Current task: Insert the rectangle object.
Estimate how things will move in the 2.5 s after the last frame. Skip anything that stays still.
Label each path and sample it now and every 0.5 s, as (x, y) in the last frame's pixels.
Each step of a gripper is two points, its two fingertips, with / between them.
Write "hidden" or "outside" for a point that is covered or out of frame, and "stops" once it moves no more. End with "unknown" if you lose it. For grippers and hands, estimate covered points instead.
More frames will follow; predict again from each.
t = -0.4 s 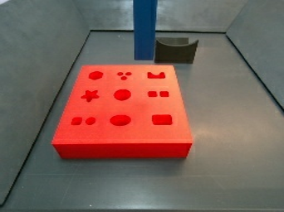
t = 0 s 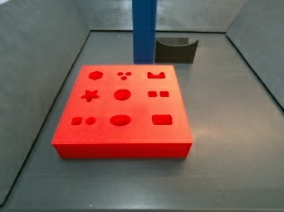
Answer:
blue rectangular peg: (144, 24) (163, 34) (169, 52) (169, 74) (166, 91) (163, 105)
robot gripper: outside outside outside (155, 66)/(189, 65) (154, 75)/(186, 75) (152, 91)/(181, 90)

